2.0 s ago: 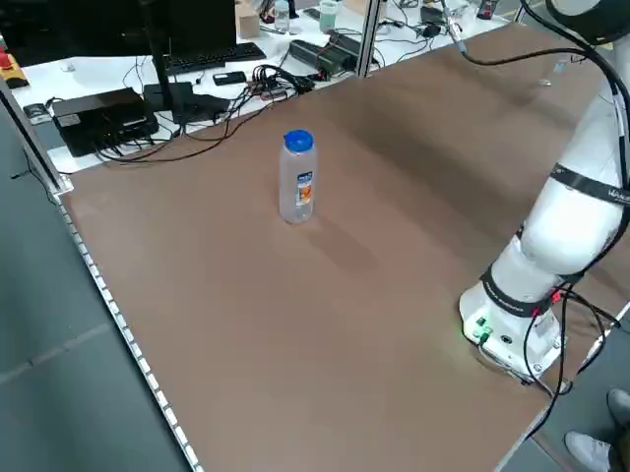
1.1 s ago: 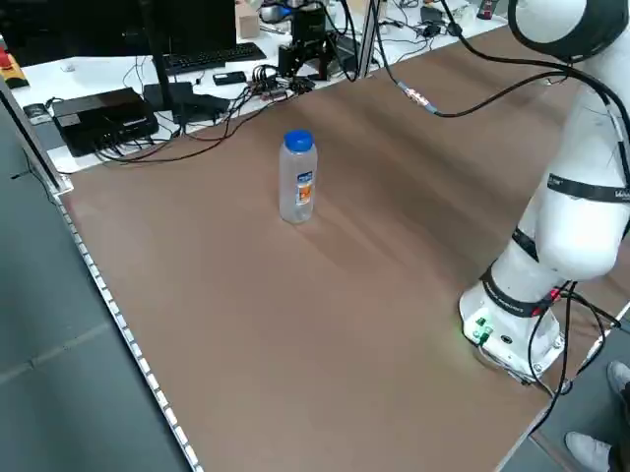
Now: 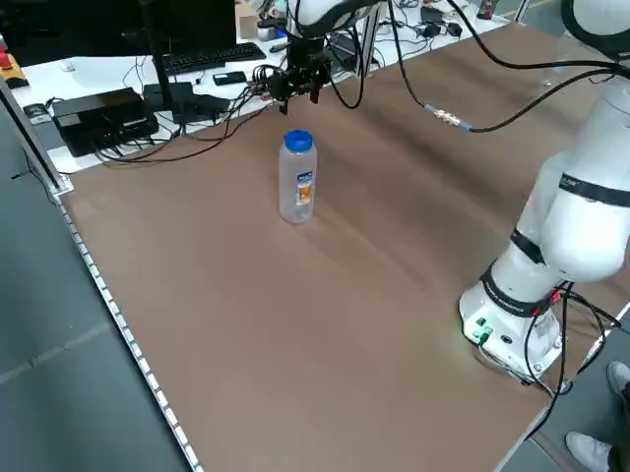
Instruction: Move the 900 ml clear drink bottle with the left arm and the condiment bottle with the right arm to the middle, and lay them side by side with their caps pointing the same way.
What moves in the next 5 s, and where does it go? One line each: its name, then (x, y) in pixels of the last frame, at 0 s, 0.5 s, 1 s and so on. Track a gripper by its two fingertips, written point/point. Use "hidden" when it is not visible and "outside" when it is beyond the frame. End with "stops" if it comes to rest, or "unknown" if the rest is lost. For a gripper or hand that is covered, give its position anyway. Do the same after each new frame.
clear drink bottle with blue cap: (297, 177) (297, 177) (297, 177) (297, 177) (297, 177) (297, 168) (297, 158) (335, 133) (383, 105) (407, 96) (416, 100)
slim clear condiment bottle with white cap: (563, 51) (563, 51) (563, 51) (563, 51) (563, 51) (563, 51) (563, 51) (556, 49) (548, 47) (531, 48) (509, 50)
left gripper: (285, 113)/(314, 102) (282, 126)/(311, 114) (281, 138)/(310, 124) (282, 143)/(312, 129) (282, 148)/(311, 133) (286, 137)/(311, 124) (290, 123)/(311, 111) (331, 96)/(349, 91) (381, 67)/(396, 70) (405, 58)/(422, 64) (411, 62)/(433, 66)
right gripper: outside outside outside (578, 20)/(600, 18) (577, 24)/(597, 21) (576, 25)/(595, 22) (576, 26)/(594, 23) (568, 23)/(586, 20) (558, 19)/(577, 16) (540, 17)/(558, 16) (516, 18)/(534, 18)

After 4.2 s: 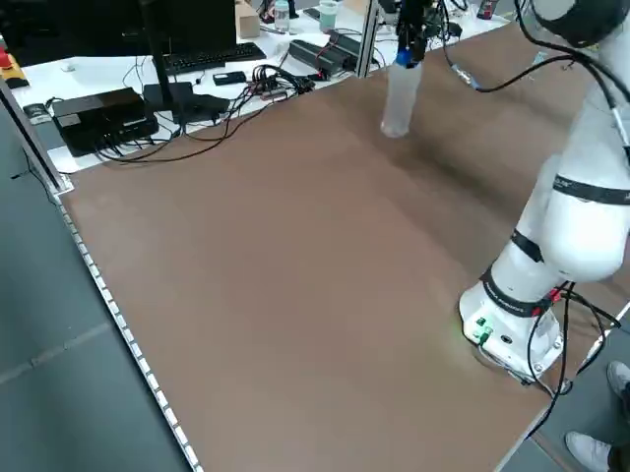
clear drink bottle with blue cap: (402, 94) (410, 98) (417, 102) (417, 109) stops
slim clear condiment bottle with white cap: (544, 46) (523, 48) (501, 54) (478, 75) (474, 91) stops
left gripper: (402, 55)/(415, 62) (408, 59)/(426, 65) (412, 64)/(435, 68) (412, 71)/(437, 76) (408, 66)/(442, 73) (407, 66)/(444, 66) (409, 67)/(446, 59) (409, 67)/(448, 53) (406, 63)/(446, 53) (406, 64)/(445, 58) (411, 70)/(446, 69)
right gripper: (554, 17)/(573, 15) (530, 18)/(548, 17) (507, 23)/(524, 23) (485, 43)/(502, 45) (481, 59)/(497, 61) (481, 63)/(498, 62) (480, 64)/(499, 60) (479, 64)/(501, 58) (475, 60)/(505, 56) (475, 54)/(508, 52) (480, 45)/(512, 45)

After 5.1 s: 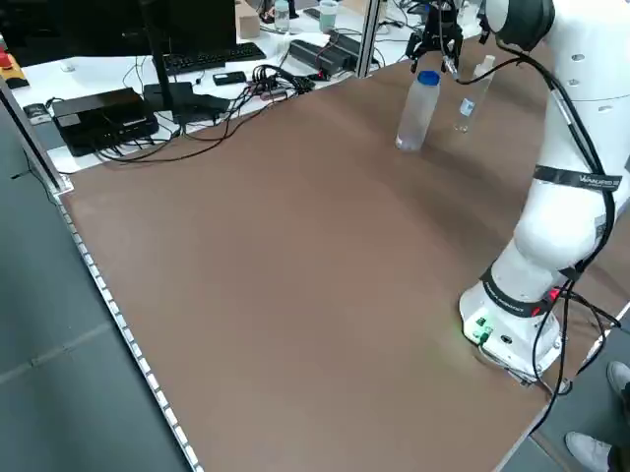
clear drink bottle with blue cap: (417, 111) (417, 111) (417, 111) (414, 106) (410, 99) (408, 99) (409, 100) (409, 102) stops
left gripper: (412, 72)/(446, 71) (414, 75)/(443, 74) (416, 79)/(441, 77) (415, 76)/(437, 71) (415, 70)/(432, 60) (420, 70)/(424, 57) (418, 64)/(426, 66) (415, 59)/(428, 73) (411, 61)/(431, 74) (408, 62)/(432, 70) (411, 55)/(426, 48)
right gripper: (481, 43)/(513, 43) (484, 42)/(516, 43) (487, 41)/(519, 43) (485, 41)/(518, 43) (481, 44)/(514, 44) (476, 50)/(511, 50) (476, 56)/(509, 55) (476, 60)/(507, 59) (479, 63)/(503, 60) (482, 64)/(499, 60) (482, 58)/(496, 54)

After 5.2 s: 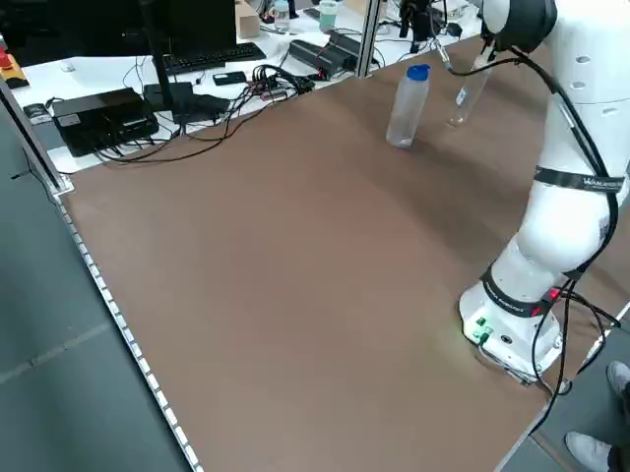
left gripper: (412, 52)/(424, 39) (392, 44)/(408, 34) (371, 36)/(392, 28) (361, 30)/(384, 22) (353, 24)/(379, 15) (345, 18)/(373, 9) (351, 16)/(380, 9) (354, 15)/(383, 7) (351, 13)/(380, 5) (349, 12)/(379, 4) outside

